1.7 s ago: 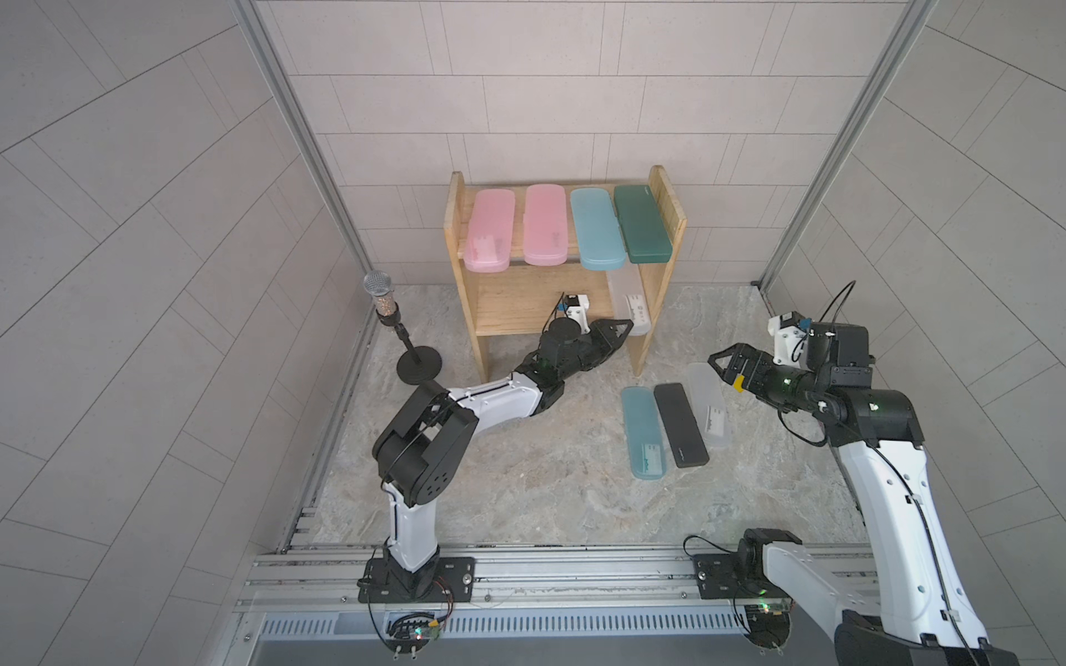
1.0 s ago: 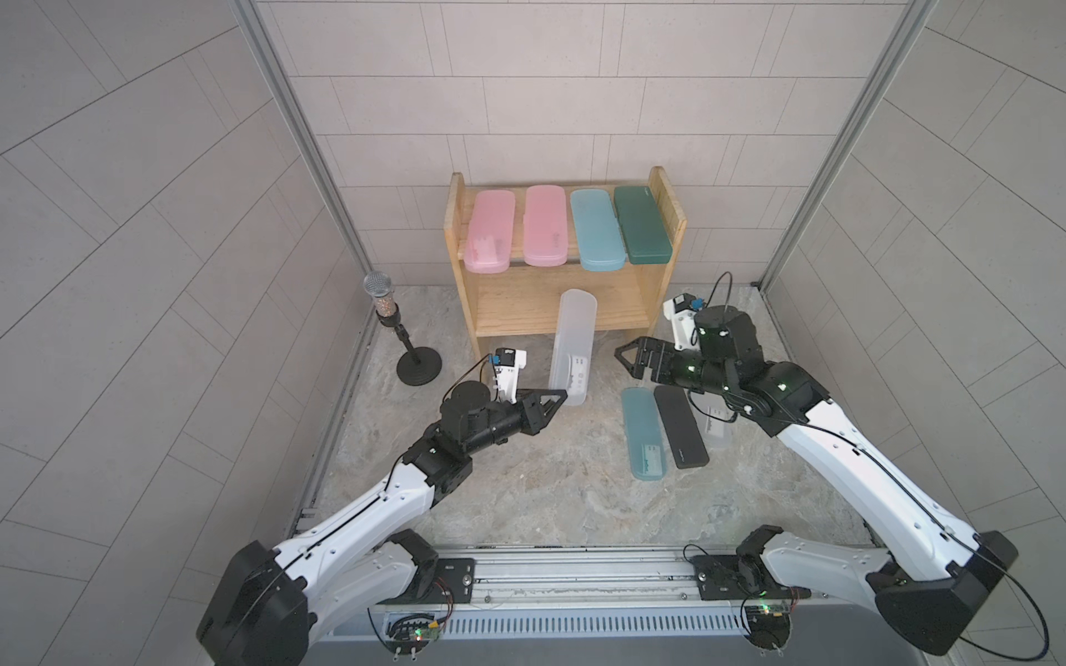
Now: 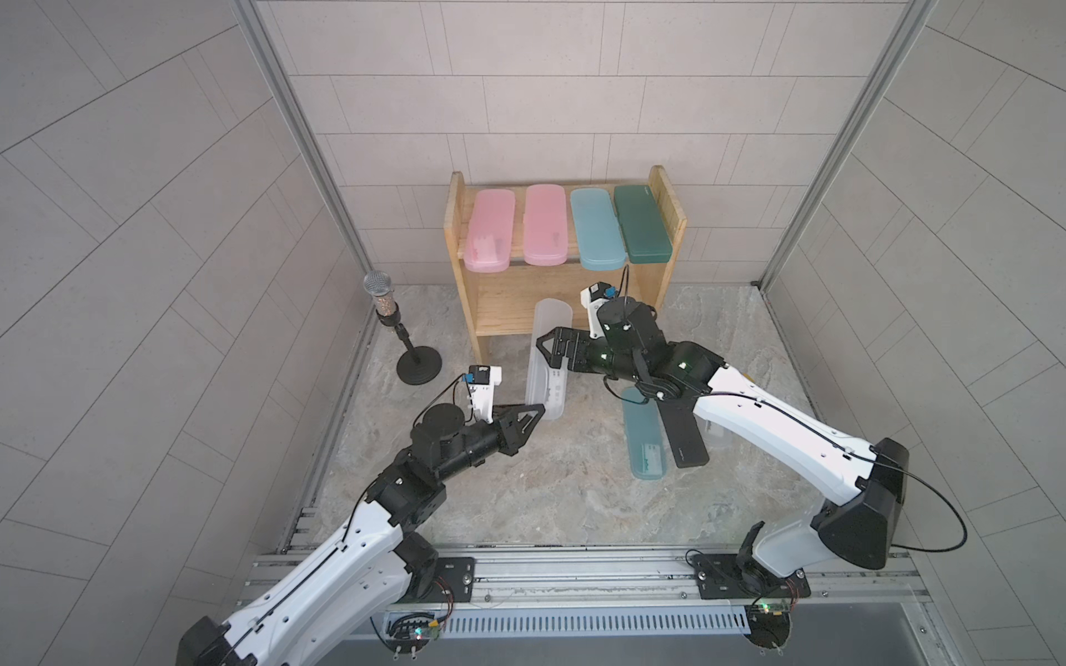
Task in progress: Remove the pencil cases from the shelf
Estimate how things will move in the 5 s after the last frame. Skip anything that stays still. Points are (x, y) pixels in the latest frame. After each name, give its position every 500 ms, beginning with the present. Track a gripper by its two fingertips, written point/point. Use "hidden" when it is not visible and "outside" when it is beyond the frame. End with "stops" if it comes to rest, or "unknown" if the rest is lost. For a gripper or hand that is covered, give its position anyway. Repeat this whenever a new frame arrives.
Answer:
clear pencil case: (548, 358) (545, 358) (573, 384) (607, 424) (607, 431) (608, 430) (615, 432) stops
left gripper: (543, 405)/(545, 410) (542, 405)/(543, 410) (518, 405)/(543, 407) (510, 405)/(540, 405) (507, 405)/(537, 402) (505, 406)/(535, 401) (503, 407)/(533, 402) (506, 401)/(536, 396) (509, 362)/(538, 355) (487, 288)/(515, 274) (465, 260)/(488, 247)
right gripper: (536, 341)/(546, 355) (525, 347)/(534, 356) (552, 377)/(557, 385) (585, 417)/(590, 424) (584, 423)/(589, 430) (584, 420)/(589, 427) (591, 416)/(594, 429) (594, 405)/(598, 419) (602, 392)/(609, 406) (621, 396)/(630, 411) (628, 398)/(636, 413)

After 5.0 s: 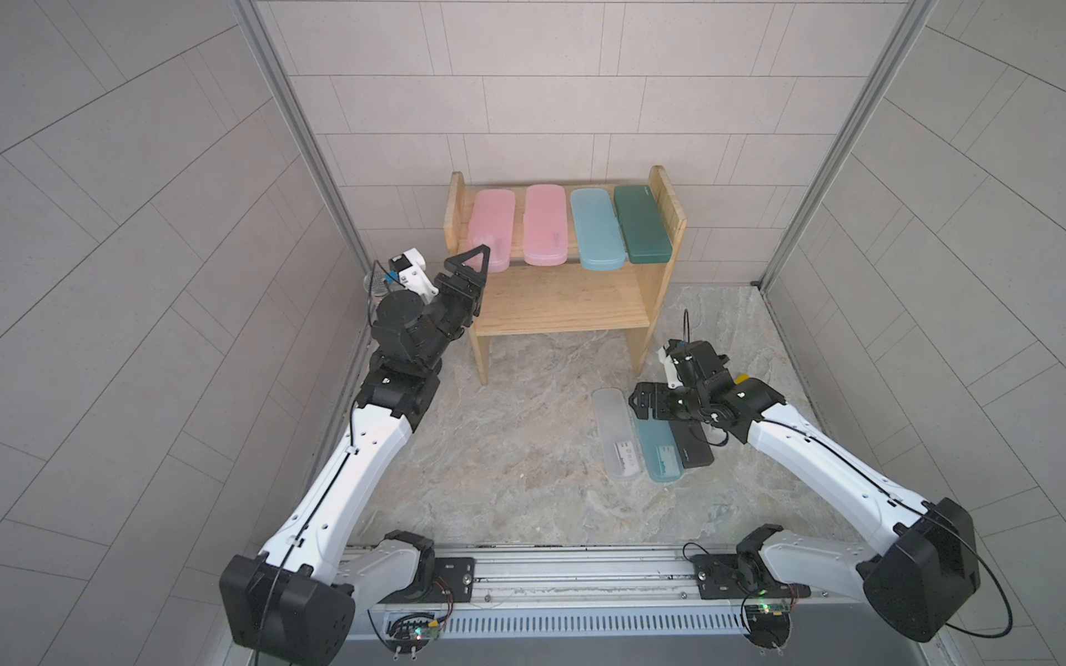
pink pencil case with label: (490, 230) (486, 226) (474, 257) (468, 305) (467, 327) (463, 330) (459, 329) (498, 347) (577, 403) (597, 429) (584, 434)
left gripper: (465, 260)/(488, 246) (473, 261)/(485, 258) (465, 307)/(472, 308) (456, 366)/(463, 368) (455, 387)/(462, 390) (452, 390)/(459, 393) (450, 388)/(457, 392) (421, 385)/(452, 396) (415, 381)/(457, 387) (424, 381)/(464, 381) (429, 384)/(469, 381)
right gripper: (628, 398)/(636, 413) (627, 393)/(636, 411) (615, 360)/(630, 387) (531, 321)/(552, 353) (459, 317)/(479, 345) (442, 327)/(457, 349) (436, 332)/(449, 347) (475, 352)/(484, 363) (555, 408)/(562, 418) (576, 432)/(582, 442) (563, 433)/(569, 443)

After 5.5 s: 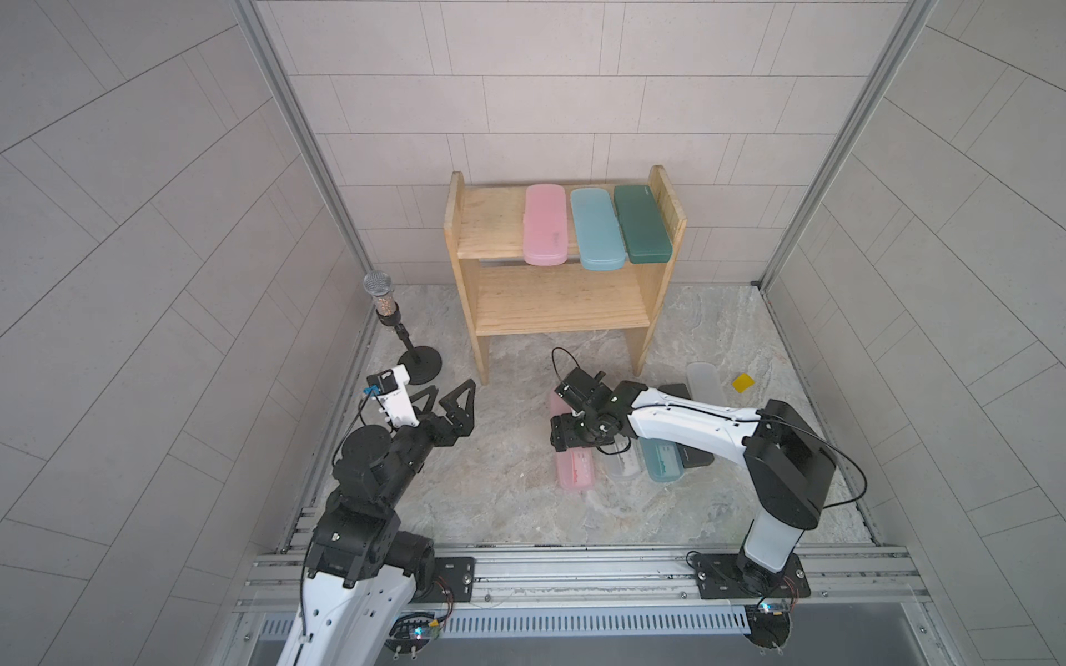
plain pink pencil case: (545, 223) (545, 223) (545, 223) (545, 223) (545, 223) (545, 223) (542, 227) (518, 276) (486, 308) (472, 316) (480, 333)
left gripper: (435, 386)/(473, 381) (436, 389)/(474, 381) (447, 367)/(479, 356) (465, 289)/(495, 276) (497, 254)/(529, 242) (525, 247)/(540, 243) (530, 259)/(537, 261) (505, 323)/(512, 326) (477, 361)/(482, 365) (465, 371)/(470, 375) (448, 372)/(473, 379)
right gripper: (551, 435)/(556, 445) (555, 425)/(560, 442) (570, 401)/(577, 419) (623, 388)/(632, 403) (647, 383)/(655, 398) (654, 383)/(663, 396) (659, 378)/(668, 393) (623, 324)/(639, 346) (520, 300)/(539, 322) (461, 306)/(475, 322) (455, 326)/(465, 337)

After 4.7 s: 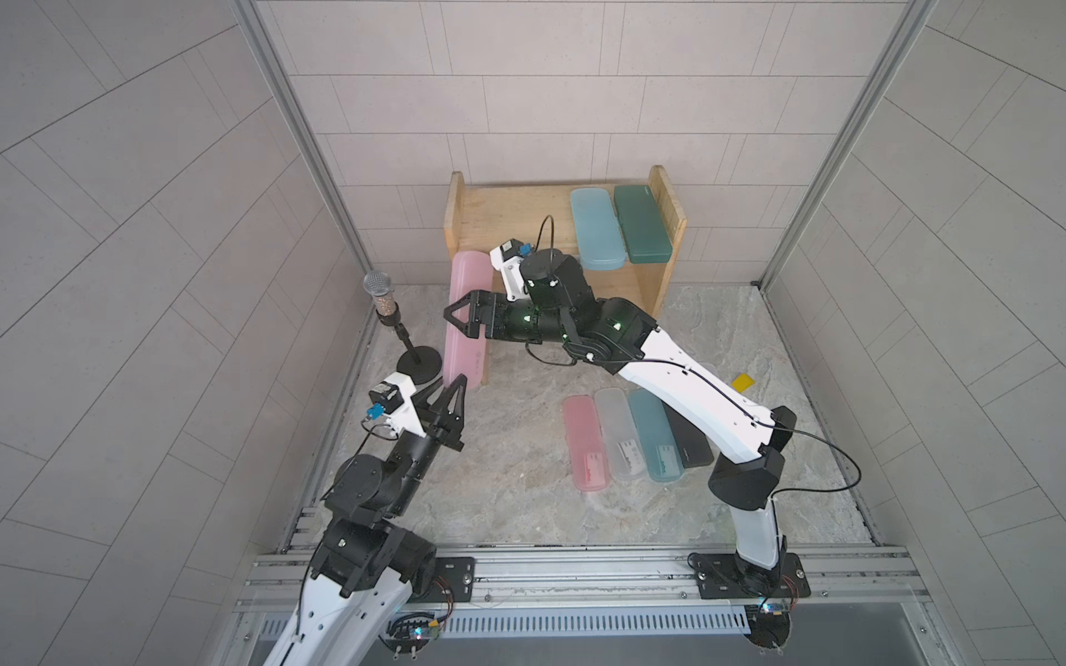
plain pink pencil case: (468, 318) (490, 346) (550, 418) (548, 438) (553, 445) stops
light blue pencil case: (598, 228) (598, 228) (598, 228) (598, 228) (598, 228) (598, 228) (598, 228) (598, 228) (598, 221) (572, 275) (530, 371)
left gripper: (461, 375)/(466, 378) (436, 370)/(480, 380) (416, 365)/(465, 365) (421, 365)/(470, 366) (423, 368)/(471, 370) (443, 355)/(484, 347) (509, 316)/(544, 303) (571, 271)/(597, 262) (592, 255)/(604, 255) (566, 287)/(572, 291) (516, 342)/(524, 346)
right gripper: (443, 311)/(455, 323) (466, 340)/(475, 350) (528, 410)/(535, 416) (526, 430)/(533, 436) (531, 426)/(535, 441) (543, 411)/(549, 426) (616, 395)/(625, 408) (672, 388)/(681, 401) (683, 389)/(691, 403) (638, 373)/(649, 390) (560, 346)/(575, 366)

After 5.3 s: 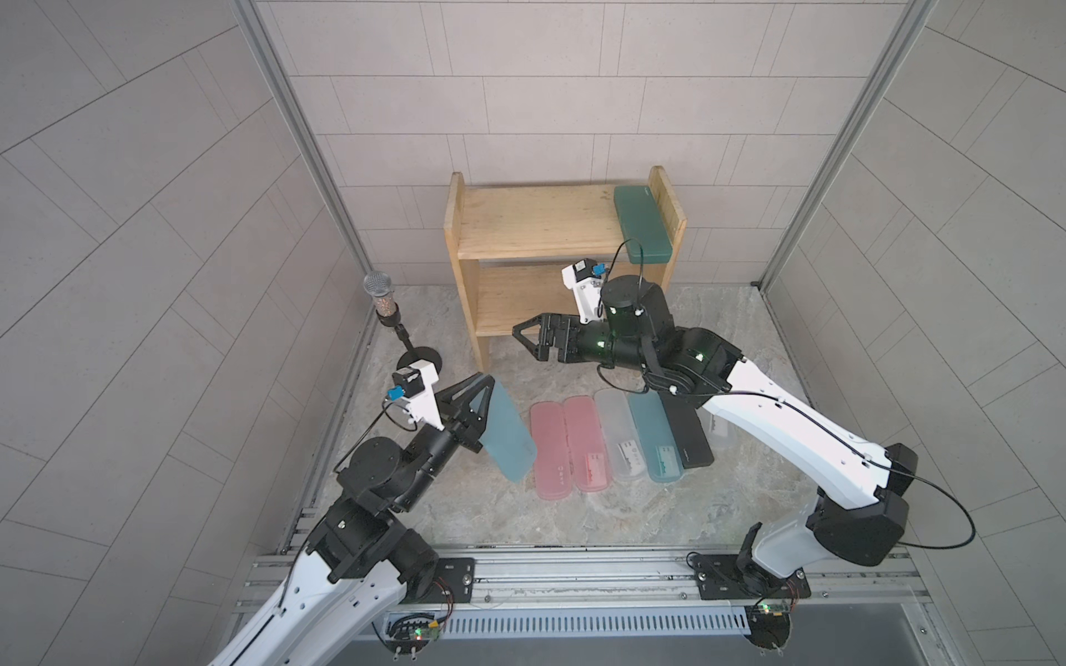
light blue pencil case: (505, 430) (513, 432) (517, 433) (516, 432) (514, 431) (541, 401) (524, 426) (515, 447) stops
left gripper: (486, 375)/(495, 380) (497, 372)/(504, 376) (499, 369)/(509, 373) (491, 368)/(506, 370) (482, 367)/(504, 366) (448, 363)/(487, 357) (429, 369)/(475, 366) (420, 382)/(467, 379) (421, 383)/(468, 381) (455, 363)/(496, 359) (552, 281)/(588, 269)
right gripper: (513, 330)/(531, 351) (508, 394)/(529, 417) (503, 435)/(526, 457) (500, 440)/(521, 460) (498, 446)/(517, 463) (522, 415)/(533, 427) (503, 431)/(510, 440) (494, 447)/(499, 458) (487, 444)/(493, 462) (524, 420)/(529, 442) (650, 373)/(650, 391)

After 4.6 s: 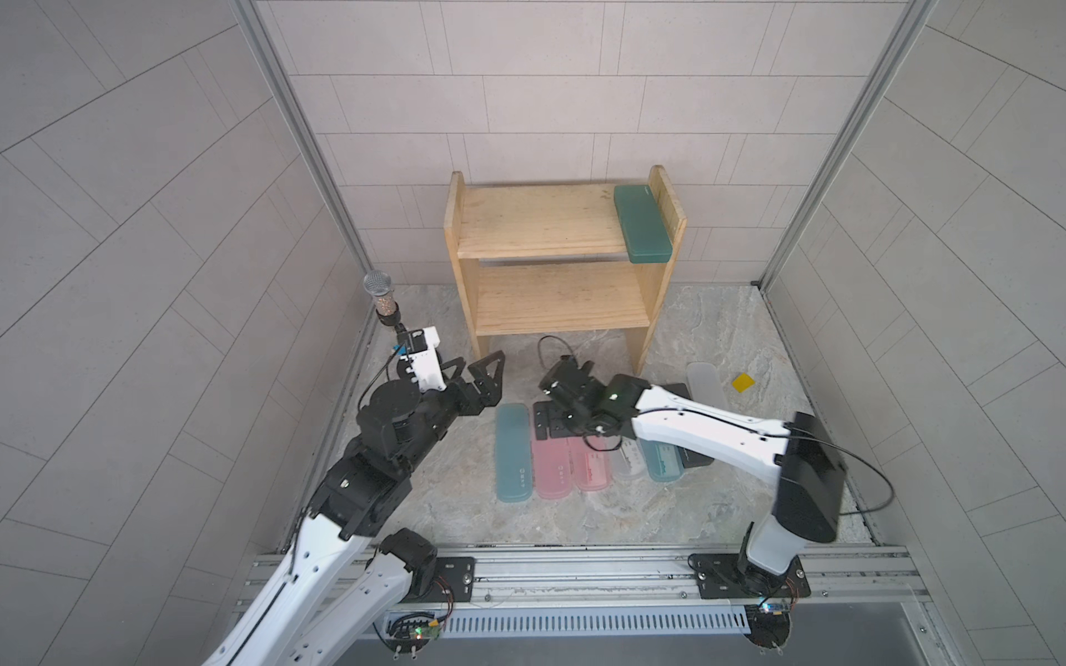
dark green pencil case: (641, 223) (641, 223) (641, 223) (641, 223) (642, 219) (642, 210) (641, 206) (615, 232) (544, 291) (522, 305) (519, 309)
left gripper: (463, 358)/(503, 353) (575, 261)/(610, 248) (626, 253)/(661, 256) (646, 248)/(671, 253) (646, 246)/(664, 251) (642, 240)/(654, 245) (638, 238)/(644, 243) (612, 269)/(618, 274) (538, 343)/(545, 348) (519, 357)/(526, 360) (517, 361)/(522, 364)
right gripper: (533, 415)/(538, 436) (680, 363)/(678, 380) (700, 361)/(696, 378) (703, 361)/(701, 378) (703, 359)/(702, 376) (703, 359)/(702, 375) (704, 355)/(705, 372) (687, 328)/(699, 349) (589, 277)/(611, 303) (499, 305)/(516, 323) (497, 309)/(512, 326)

